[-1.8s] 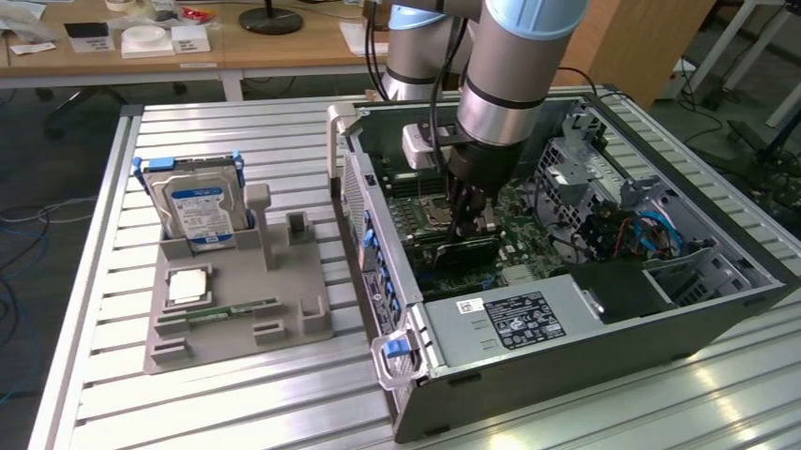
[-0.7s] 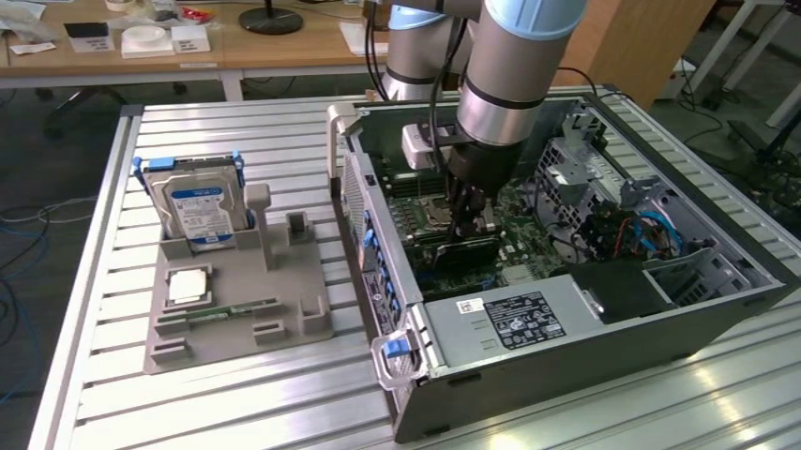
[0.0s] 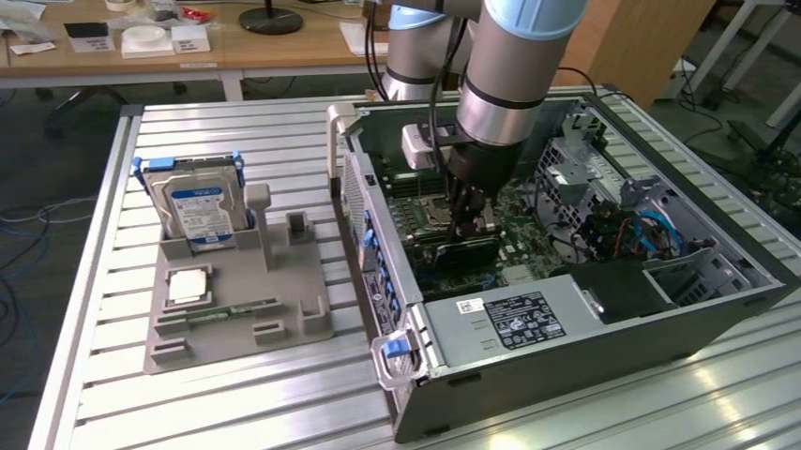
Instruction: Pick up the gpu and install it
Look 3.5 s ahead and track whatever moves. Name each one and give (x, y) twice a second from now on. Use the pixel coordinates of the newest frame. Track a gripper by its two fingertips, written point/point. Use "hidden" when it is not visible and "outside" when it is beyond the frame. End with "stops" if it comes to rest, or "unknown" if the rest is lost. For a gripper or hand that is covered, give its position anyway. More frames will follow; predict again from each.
gripper: (454, 239)/(455, 239) (455, 236)/(456, 236) (457, 232)/(457, 232) (459, 226)/(459, 227) (460, 220)/(461, 221) (463, 213)/(463, 213) (465, 206)/(465, 207) (466, 201)/(466, 201)

